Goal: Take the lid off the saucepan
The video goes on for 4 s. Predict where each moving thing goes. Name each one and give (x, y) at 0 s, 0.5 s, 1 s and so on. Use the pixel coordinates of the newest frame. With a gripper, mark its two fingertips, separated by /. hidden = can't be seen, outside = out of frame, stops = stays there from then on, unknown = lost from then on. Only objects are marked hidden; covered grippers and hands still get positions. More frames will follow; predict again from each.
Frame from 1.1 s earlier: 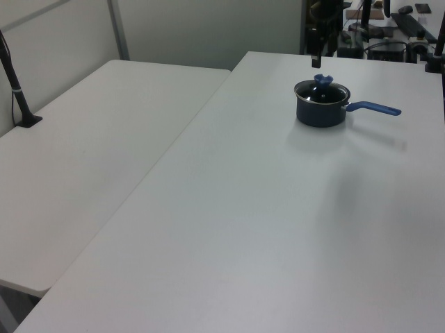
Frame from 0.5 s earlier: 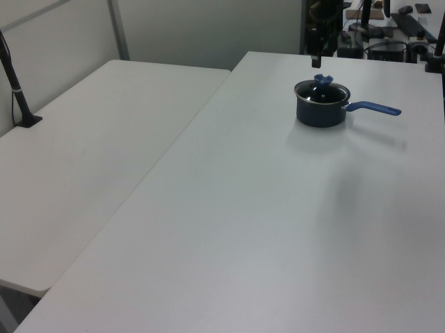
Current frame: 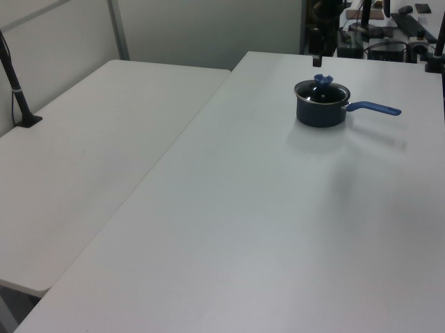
glass lid with blue knob: (322, 90) (322, 90) (322, 90) (321, 90) (317, 90) (314, 111) (316, 152) (320, 172) (321, 178)
gripper: (329, 51)/(318, 66) (331, 53)/(322, 67) (331, 62)/(324, 75) (327, 77)/(321, 89) (326, 78)/(322, 86) (307, 94)/(305, 103) (321, 151)/(321, 164) (323, 160)/(322, 177) (319, 108)/(313, 127)

